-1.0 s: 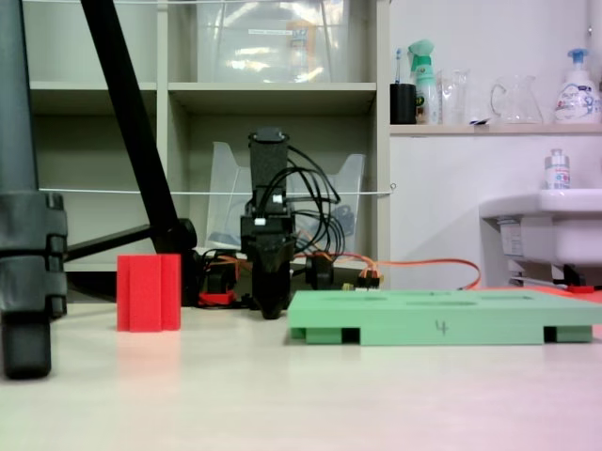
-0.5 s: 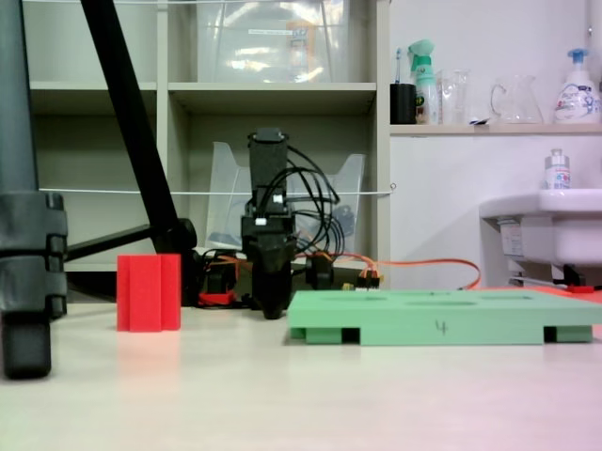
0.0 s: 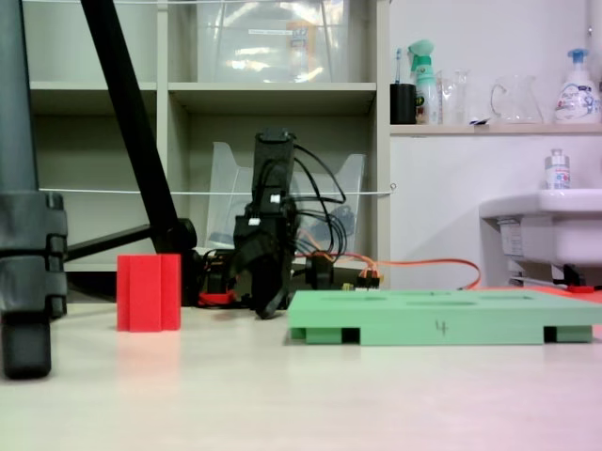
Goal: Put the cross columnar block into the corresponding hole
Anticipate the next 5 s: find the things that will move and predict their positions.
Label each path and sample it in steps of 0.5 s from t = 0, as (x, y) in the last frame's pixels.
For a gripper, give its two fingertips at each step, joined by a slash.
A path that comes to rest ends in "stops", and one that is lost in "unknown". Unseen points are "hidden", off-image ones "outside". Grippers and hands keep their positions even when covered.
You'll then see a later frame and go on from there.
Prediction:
red cross-shaped block: (149, 292) (149, 292) (149, 292) (151, 292) (151, 292) (150, 292) (150, 292) (185, 252) (309, 232) (393, 242) (424, 263)
black robot gripper: (235, 280)/(263, 317) (212, 245)/(257, 246) (153, 200)/(220, 222) (105, 241)/(190, 263) (109, 254)/(192, 273) (108, 264)/(189, 282) (107, 274)/(186, 291) (153, 226)/(226, 243) (277, 212)/(347, 217) (359, 229)/(428, 227) (389, 252)/(458, 248)

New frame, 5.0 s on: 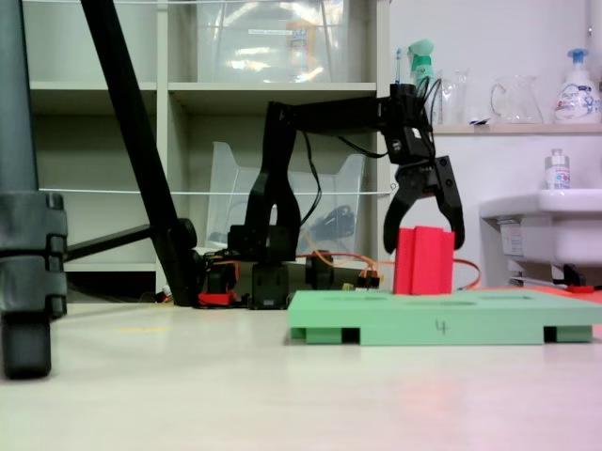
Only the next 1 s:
red cross-shaped block: (424, 263) (423, 283) (422, 287)
black robot gripper: (389, 252)/(458, 248) (382, 248)/(453, 250) (302, 230)/(326, 233)

